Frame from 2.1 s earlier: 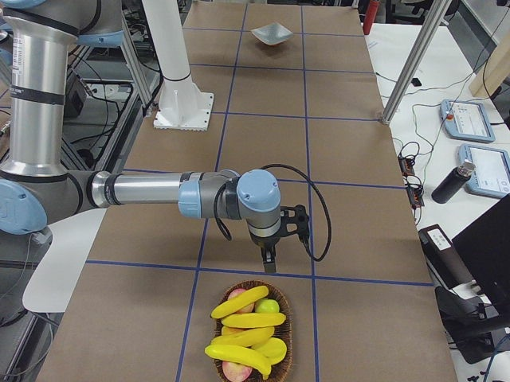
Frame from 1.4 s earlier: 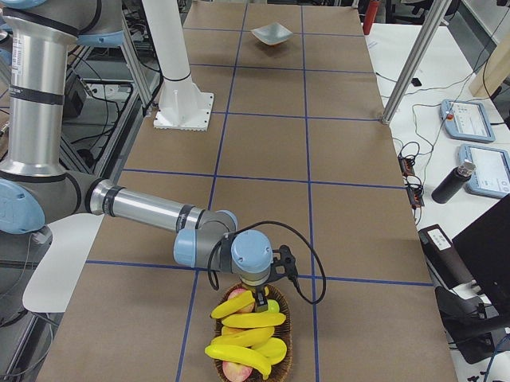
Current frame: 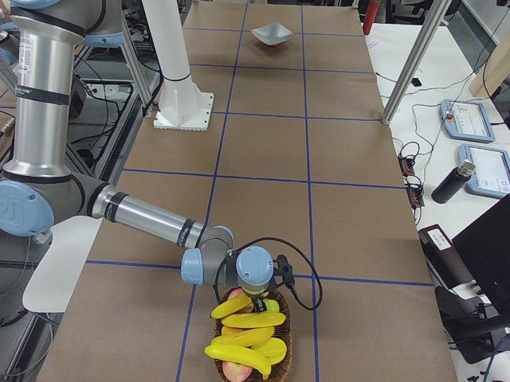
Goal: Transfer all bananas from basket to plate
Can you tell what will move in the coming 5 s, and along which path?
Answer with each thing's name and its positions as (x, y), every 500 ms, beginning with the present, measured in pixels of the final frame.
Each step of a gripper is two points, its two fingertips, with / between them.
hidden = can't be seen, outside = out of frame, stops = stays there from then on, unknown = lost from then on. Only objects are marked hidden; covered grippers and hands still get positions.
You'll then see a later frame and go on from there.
yellow banana: (239, 302) (244, 293) (250, 285) (258, 269) (278, 220) (299, 171) (303, 128) (298, 87) (294, 58) (291, 49) (287, 39)
robot's left gripper: outside outside outside outside outside outside outside (297, 8)/(290, 6) (286, 25)/(278, 21) (273, 35)/(264, 29) (266, 40)/(256, 33)
robot's right gripper: (251, 280)/(258, 304) (251, 287)/(255, 300) (254, 284)/(259, 296) (270, 260)/(274, 272) (291, 221)/(292, 233) (314, 168)/(314, 180) (322, 116)/(321, 127) (311, 75)/(309, 84) (299, 51)/(298, 60) (296, 41)/(294, 51) (292, 34)/(290, 43)

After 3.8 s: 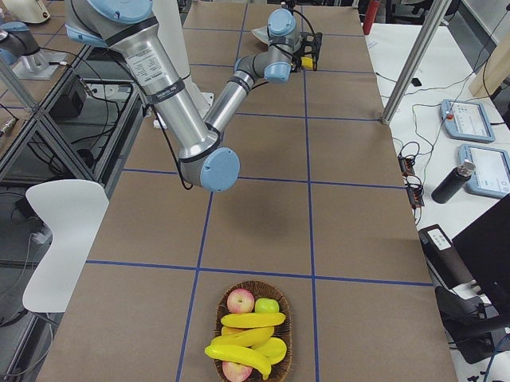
yellow banana: (295, 62) (292, 52) (289, 43) (286, 37) (284, 35) (282, 34) (278, 27) (274, 20) (273, 21) (274, 27) (276, 32)
robot's left gripper: (291, 19)/(284, 15) (277, 33)/(268, 27) (268, 39)/(258, 32) (265, 41)/(255, 33) (263, 42)/(258, 38) (263, 41)/(259, 38) (266, 34)/(263, 32) (265, 25)/(263, 25) (265, 27)/(263, 29) (267, 28)/(265, 31) (272, 24)/(267, 29)
robot's right gripper: (303, 58)/(301, 68) (297, 43)/(295, 52) (294, 36)/(292, 46) (289, 31)/(287, 41) (286, 28)/(284, 38) (288, 20)/(285, 41) (301, 56)/(298, 78) (305, 97)/(304, 117) (306, 131)/(307, 153) (300, 165)/(305, 189) (293, 192)/(301, 216)

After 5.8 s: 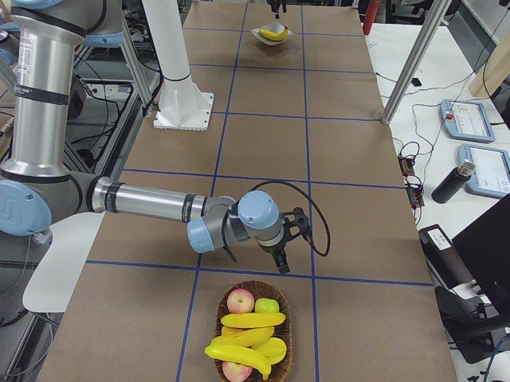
bright yellow banana: (240, 357) (240, 357) (240, 357) (240, 357) (240, 357) (240, 357) (239, 356) (241, 353) (245, 349) (258, 344) (295, 330)
robot's right gripper: (276, 237)/(286, 263) (279, 291)/(290, 322) (267, 328)/(274, 363) (263, 345)/(263, 380) (263, 355)/outside (267, 350)/(259, 380) (261, 349)/(255, 377) (252, 358)/(249, 372) (262, 354)/(260, 368) (276, 359)/(273, 374) (312, 336)/(310, 351)

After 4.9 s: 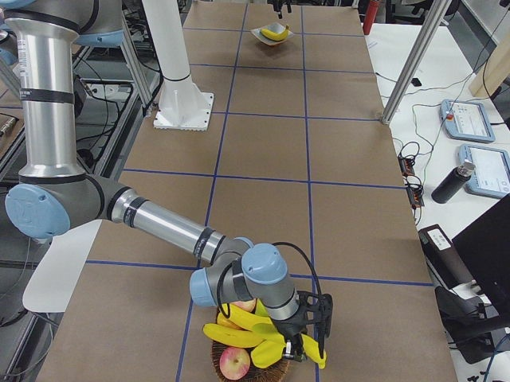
bright yellow banana: (291, 340) (325, 254) (343, 179) (326, 128) (309, 78) (294, 65) (288, 54) (285, 49) (283, 47) (281, 46) (280, 41)
robot's left gripper: (290, 14)/(282, 19) (296, 13)/(289, 18) (302, 17)/(297, 20) (299, 29)/(296, 27) (290, 38)/(284, 33) (278, 44)/(271, 38) (273, 46)/(266, 39) (272, 45)/(264, 38) (271, 44)/(263, 37) (265, 47)/(261, 44) (261, 49)/(257, 46)
robot's right gripper: (307, 342)/(305, 357) (349, 256)/(347, 268) (363, 174)/(361, 184) (351, 114)/(350, 123) (320, 77)/(319, 87) (301, 62)/(301, 71) (296, 52)/(295, 61) (294, 49)/(292, 57) (290, 44)/(288, 53) (289, 44)/(287, 52) (291, 39)/(289, 53)

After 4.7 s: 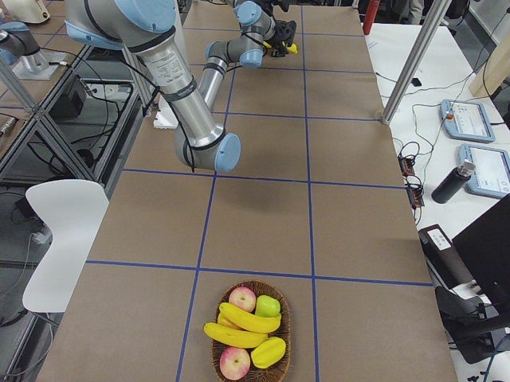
bright yellow banana: (280, 45) (279, 39) (278, 33) (278, 28) (279, 24) (279, 21) (276, 27) (274, 31) (271, 33) stops
robot's left gripper: (263, 48)/(259, 45) (261, 50)/(257, 47) (265, 50)/(263, 48) (274, 39)/(272, 38) (271, 26)/(267, 27) (270, 20)/(266, 23) (269, 24)/(264, 26) (266, 27)/(261, 29) (270, 24)/(258, 30) (281, 18)/(270, 23) (286, 16)/(274, 22)
robot's right gripper: (289, 44)/(287, 53) (291, 35)/(288, 54) (298, 49)/(295, 70) (310, 84)/(308, 104) (319, 113)/(320, 133) (321, 139)/(325, 160) (323, 145)/(327, 166) (323, 145)/(327, 166) (323, 145)/(327, 166) (318, 161)/(324, 184) (300, 219)/(309, 245)

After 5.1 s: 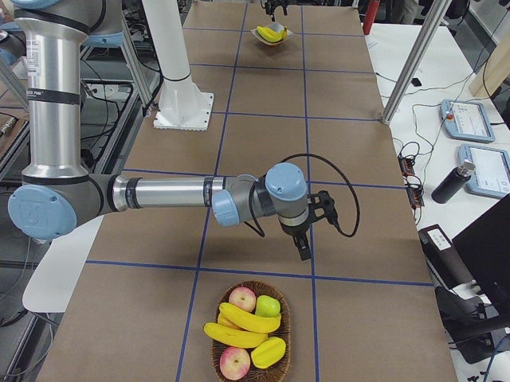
yellow banana: (249, 320) (249, 320) (249, 320) (249, 320) (250, 322) (252, 323) (256, 322) (270, 306) (294, 276) (313, 237) (313, 172)
robot's left gripper: (286, 16)/(275, 22) (287, 16)/(276, 22) (287, 16)/(276, 22) (288, 16)/(277, 22) (289, 16)/(277, 22) (290, 16)/(278, 22) (290, 16)/(278, 22) (290, 17)/(278, 23) (291, 17)/(280, 23) (299, 18)/(291, 23) (302, 28)/(297, 29)
robot's right gripper: (295, 229)/(304, 255) (276, 269)/(287, 297) (272, 292)/(278, 320) (260, 304)/(263, 332) (251, 320)/(255, 347) (258, 322)/(261, 336) (261, 321)/(265, 334) (266, 321)/(270, 335) (289, 297)/(294, 310) (323, 239)/(327, 251) (327, 162)/(330, 173)

